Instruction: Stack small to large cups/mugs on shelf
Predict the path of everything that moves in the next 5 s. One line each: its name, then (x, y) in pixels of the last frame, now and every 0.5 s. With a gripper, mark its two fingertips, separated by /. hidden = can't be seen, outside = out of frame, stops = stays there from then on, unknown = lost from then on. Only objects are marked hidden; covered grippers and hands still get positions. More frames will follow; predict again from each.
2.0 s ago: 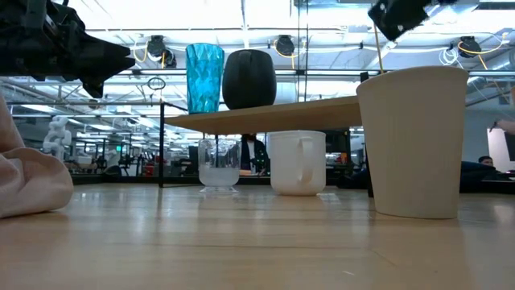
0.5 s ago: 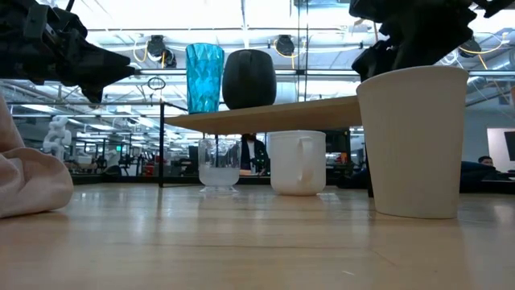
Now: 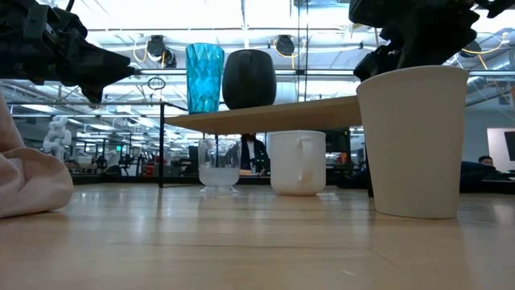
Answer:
tall beige cup: (414, 142) (414, 142) (411, 117) (408, 86) (366, 50) (298, 10) (296, 18) (310, 39) (323, 60) (321, 64) (318, 67)
robot's right gripper: (397, 83)/(378, 98) (402, 89)/(382, 105) (403, 94)/(385, 108) (403, 94)/(402, 94) outside outside (313, 9)/(313, 9) (314, 39)/(314, 39) (323, 52)/(323, 52) (319, 60)/(319, 60) (318, 58)/(319, 61)

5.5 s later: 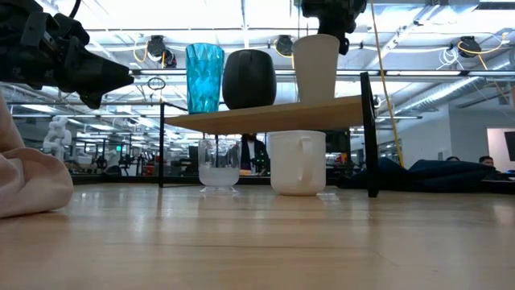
robot's left gripper: (134, 80)/(129, 72) (134, 78)/(129, 70) (135, 71)/(130, 62) (134, 66)/(129, 57) (134, 67)/(129, 58) (135, 60)/(130, 51) stops
robot's right gripper: (317, 56)/(318, 61) (319, 13)/(319, 19) outside outside outside outside/(441, 5) outside/(449, 28) outside/(501, 44) outside/(503, 87) outside/(509, 115) outside/(509, 119)

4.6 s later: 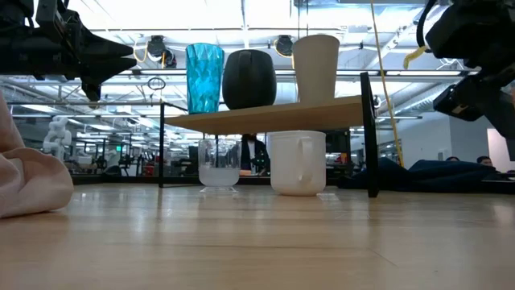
small orange cup: hidden hidden hidden (491, 23) hidden hidden hidden hidden (268, 5) (264, 23) (261, 49)
robot's left gripper: (136, 61)/(133, 51) (136, 61)/(133, 51) (136, 61)/(133, 51) (136, 59)/(132, 49) (130, 40)/(123, 28) (131, 45)/(124, 34) (131, 46)/(124, 35) (130, 31)/(123, 21) (132, 43)/(125, 33) (132, 53)/(126, 44) (132, 57)/(126, 48)
robot's right gripper: outside/(508, 118) outside/(509, 119) outside (504, 30)/(504, 30) outside outside outside outside outside (278, 22)/(278, 22) (275, 49)/(275, 49)

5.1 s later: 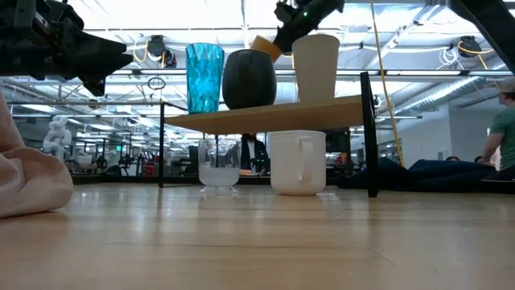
robot's left gripper: (133, 58)/(126, 49) (133, 63)/(127, 55) (134, 68)/(128, 59) (134, 70)/(128, 62) (134, 71)/(128, 63) (134, 71)/(128, 63) (134, 71)/(128, 63) (133, 74)/(128, 67) stops
robot's right gripper: (274, 55)/(274, 55) (268, 73)/(268, 73) (263, 69)/(263, 69) (258, 82)/(258, 82) (258, 82)/(258, 82) (257, 90)/(257, 90) (257, 90)/(258, 90) (257, 90)/(258, 90) (256, 88)/(256, 89) (255, 87)/(257, 90) (254, 74)/(256, 77)

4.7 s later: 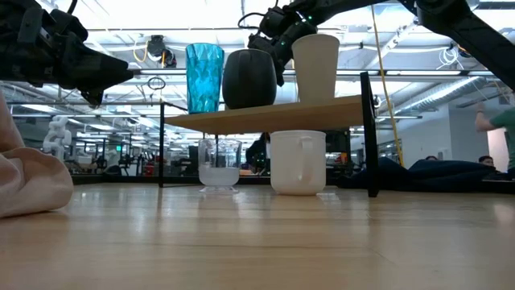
robot's right gripper: (255, 87)/(257, 90) (257, 63)/(258, 67) outside outside outside outside outside outside outside (344, 30)/(347, 31) (340, 63)/(345, 60)

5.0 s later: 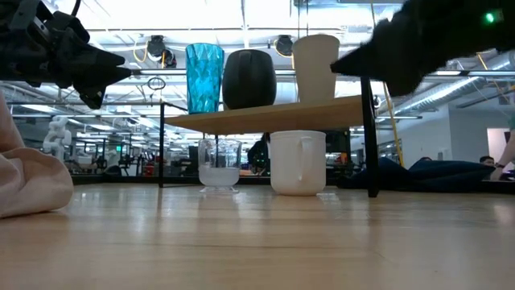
white mug: (298, 163) (298, 163) (298, 163) (298, 163) (298, 163) (298, 163) (297, 163) (298, 163) (320, 160) (327, 158) (316, 119)
robot's right gripper: (340, 63)/(345, 60) (349, 105)/(354, 100) (327, 127)/(332, 124) (304, 133)/(318, 129) (317, 153)/(331, 145) (307, 155)/(322, 151) (296, 151)/(311, 150) (300, 150)/(309, 149) (307, 151)/(307, 151) (307, 150)/(308, 150) (306, 109)/(306, 109)

